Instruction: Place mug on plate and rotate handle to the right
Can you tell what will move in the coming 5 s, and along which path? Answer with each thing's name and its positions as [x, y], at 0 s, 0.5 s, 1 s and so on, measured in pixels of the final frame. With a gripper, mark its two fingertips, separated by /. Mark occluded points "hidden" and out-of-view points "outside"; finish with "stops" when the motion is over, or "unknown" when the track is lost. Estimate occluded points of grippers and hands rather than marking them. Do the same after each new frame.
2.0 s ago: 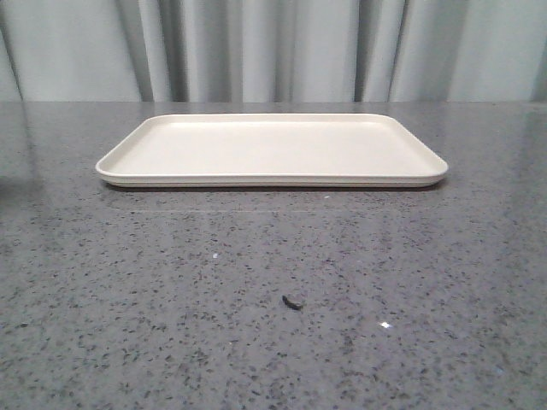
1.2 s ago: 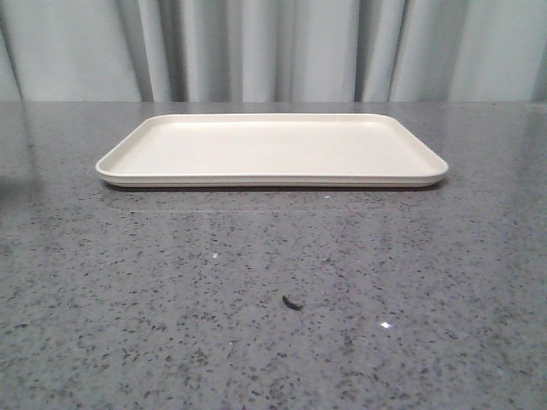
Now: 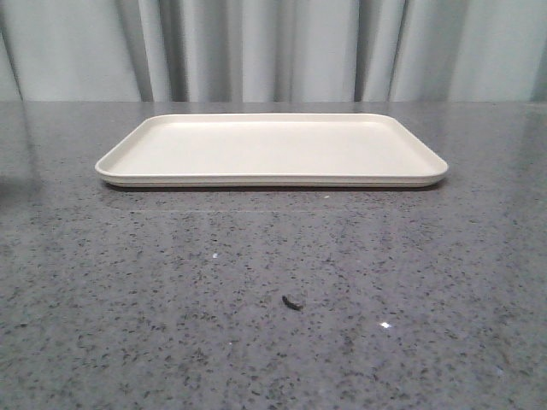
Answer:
white smiley mug with black handle: hidden hidden hidden hidden hidden hidden hidden [17, 160] [95, 87] [215, 68] [272, 86]
left gripper: outside outside outside outside outside outside outside outside [56, 47]/[70, 37] [150, 63]/[165, 53] [207, 76]/[231, 63]

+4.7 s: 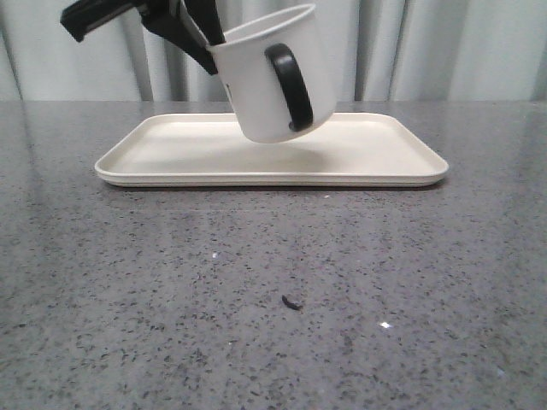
white smiley mug with black handle: [273, 75] [271, 93] [268, 110] [267, 117] [267, 117] [267, 117] [267, 117] [267, 117] [267, 117] [267, 116] [265, 87]
left gripper: [213, 74]/[228, 64] [204, 78]/[234, 62] [194, 81]/[239, 60] outside outside outside outside outside outside outside outside
right gripper: outside outside outside outside outside outside outside [303, 50]/[355, 52] [293, 71]/[343, 74] [295, 87]/[323, 90] [297, 58]/[310, 58]

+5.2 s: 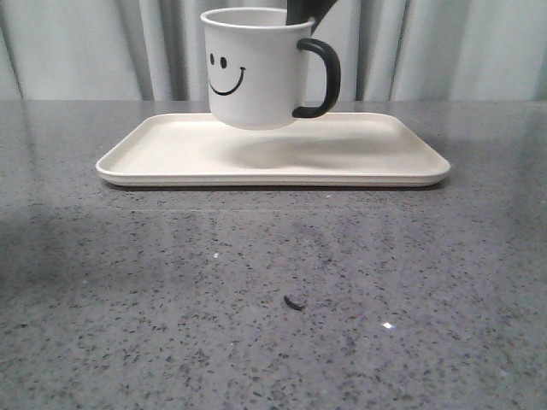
white smiley mug with black handle: [263, 68] [281, 75] [273, 108] [271, 115] stops
right gripper: [293, 38]/[308, 37] [292, 37]/[302, 36] [282, 72]/[292, 69] [284, 48]/[307, 36] outside outside outside outside outside outside outside

